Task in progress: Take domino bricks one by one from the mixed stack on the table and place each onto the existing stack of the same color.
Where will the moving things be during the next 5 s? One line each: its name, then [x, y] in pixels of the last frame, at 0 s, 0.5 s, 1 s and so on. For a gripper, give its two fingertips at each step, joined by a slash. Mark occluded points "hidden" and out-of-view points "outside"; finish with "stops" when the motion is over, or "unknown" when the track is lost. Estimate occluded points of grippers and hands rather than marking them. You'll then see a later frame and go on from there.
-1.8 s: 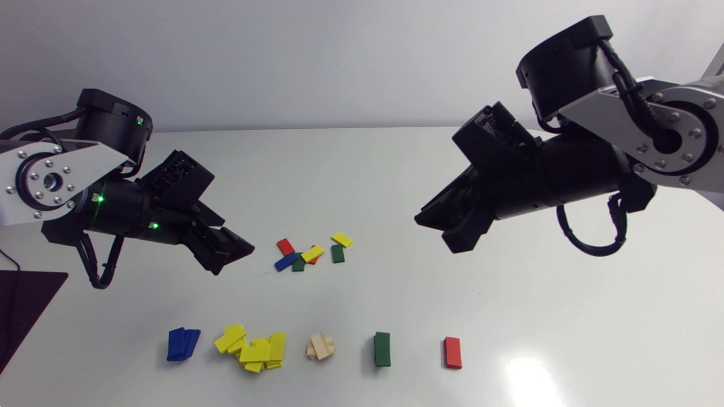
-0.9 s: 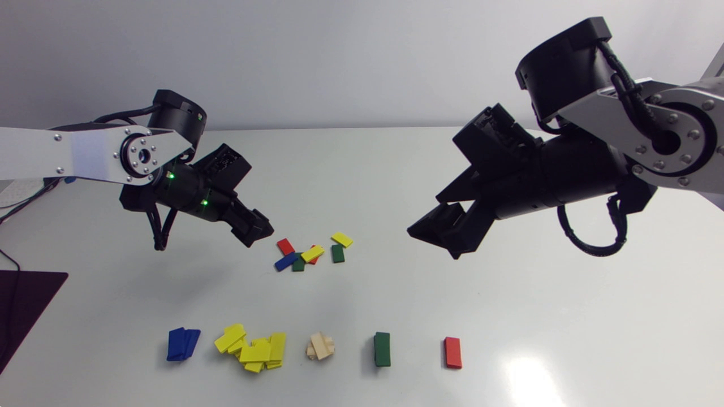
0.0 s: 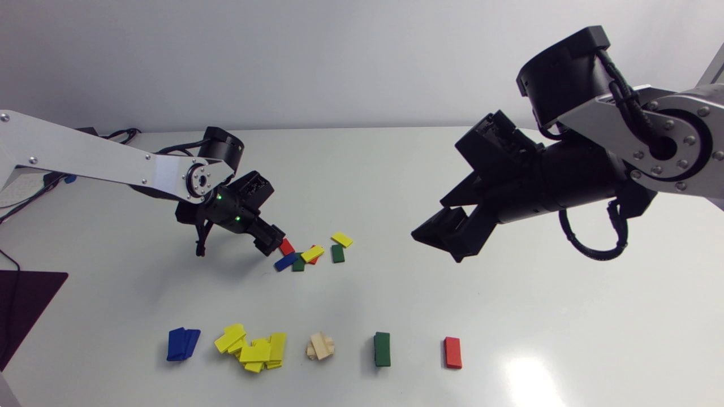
red domino brick: [286, 246] [286, 246] [286, 246] [286, 246] [286, 246] [286, 246] [286, 246] [286, 246] [286, 246] [286, 246] [277, 234]
blue domino brick: [286, 261] [286, 261] [284, 267] [282, 277] stops
robot's left gripper: [255, 226]/[281, 249] [260, 230]/[286, 255] [265, 233]/[291, 259] [271, 244]/[296, 271] [265, 237]/[287, 264] [277, 240]/[292, 268] [276, 238]/[289, 266] [278, 241]/[289, 267] [284, 244]/[292, 262] [285, 246]/[291, 261] [276, 239]/[282, 254]

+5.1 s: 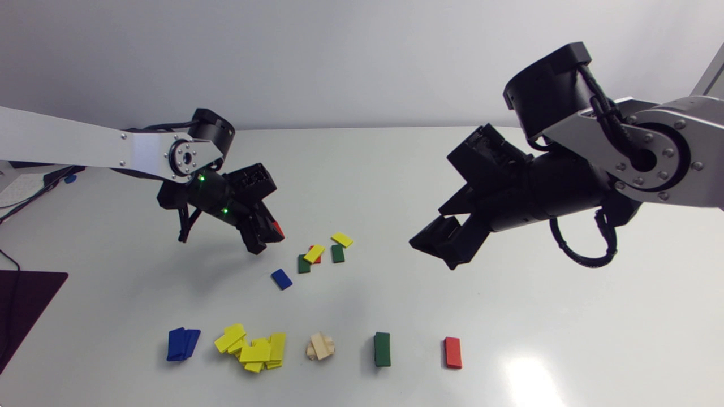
red domino brick: [275, 231] [323, 261] [358, 275] [386, 286] [413, 307] [427, 330] [450, 335] hidden hidden hidden hidden
robot's left gripper: [275, 228]/[282, 244] [327, 262]/[332, 283] [359, 267]/[362, 290] [391, 272]/[394, 295] [415, 300]/[417, 325] [427, 321]/[429, 347] [451, 326]/[454, 354] [453, 330]/[456, 358] [452, 335]/[456, 363] [456, 342]/[459, 371] [456, 342]/[460, 370]
robot's right gripper: [408, 250]/[441, 215] [439, 241]/[474, 207] [460, 254]/[497, 219] [473, 258]/[512, 224] [487, 271]/[527, 239] [496, 276]/[538, 243] [501, 274]/[543, 242] [513, 268]/[557, 238] [531, 265]/[578, 239] stops

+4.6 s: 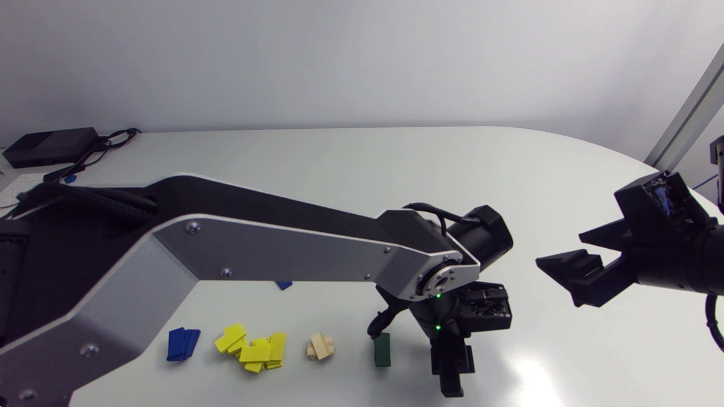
robot's left gripper: [456, 342]/[459, 370] [456, 341]/[460, 369] [455, 339]/[459, 367] [454, 338]/[458, 366] [449, 336]/[453, 363] [449, 337]/[453, 365] [451, 337]/[455, 374] [437, 334]/[438, 378] [421, 335]/[417, 382] stops

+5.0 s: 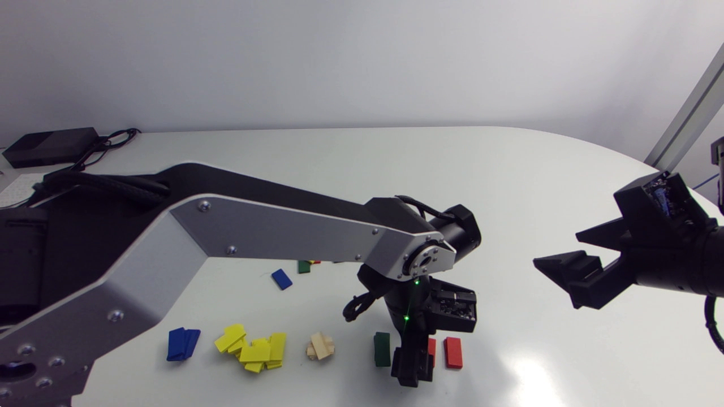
red domino brick: [428, 353] [428, 353] [428, 353] hidden hidden [438, 353] [441, 353] [444, 353] [447, 352] stops
robot's left gripper: [423, 333]/[418, 381] [429, 334]/[426, 378] [428, 338]/[425, 382] [427, 339]/[425, 382] [427, 337]/[426, 377] [428, 335]/[428, 372] [431, 335]/[430, 371] [431, 337]/[431, 370] [432, 336]/[433, 366] [435, 334]/[437, 360] [436, 332]/[437, 358]

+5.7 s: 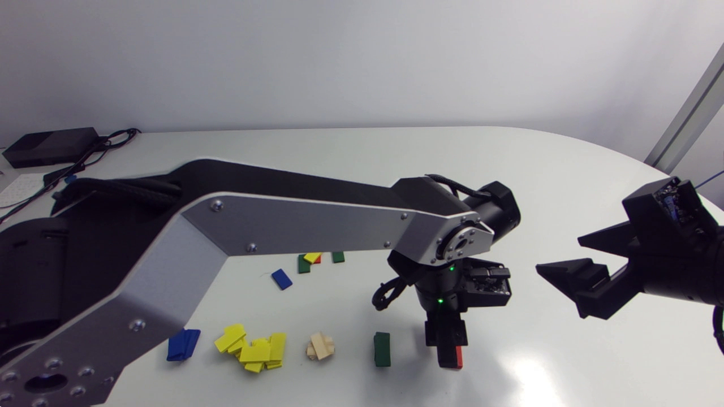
robot's left gripper: [444, 317]/[446, 344] [464, 334]/[465, 363] [465, 334]/[467, 364] [461, 336]/[464, 364] [458, 342]/[460, 370] [457, 342]/[460, 370] [456, 340]/[459, 374] [455, 334]/[460, 381] [441, 238]/[465, 294] [278, 198]/[310, 238] [239, 211]/[274, 246]
robot's right gripper: [531, 274]/[576, 245] [533, 274]/[578, 244] [534, 274]/[579, 244] [534, 274]/[578, 243] [536, 273]/[581, 243] [536, 273]/[581, 243] [536, 273]/[581, 243] [536, 273]/[581, 243] [527, 277]/[570, 246] [485, 270]/[521, 237] [483, 263]/[520, 230]

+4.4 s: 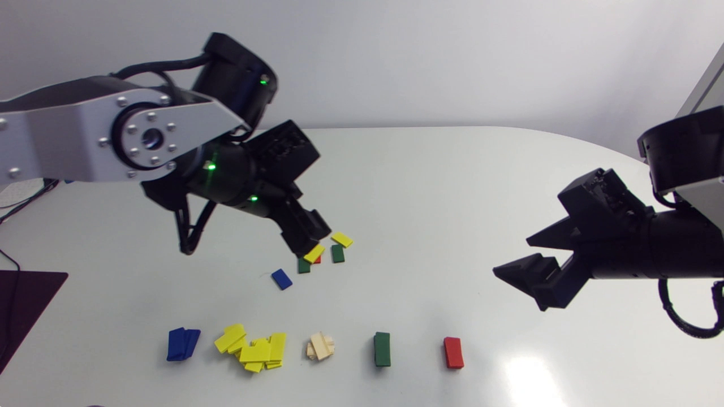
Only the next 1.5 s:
robot's left gripper: [299, 199]/[329, 240] [240, 212]/[275, 247] [244, 217]/[265, 237] [240, 217]/[262, 236]
robot's right gripper: [490, 277]/[526, 245] [483, 264]/[520, 231] stops

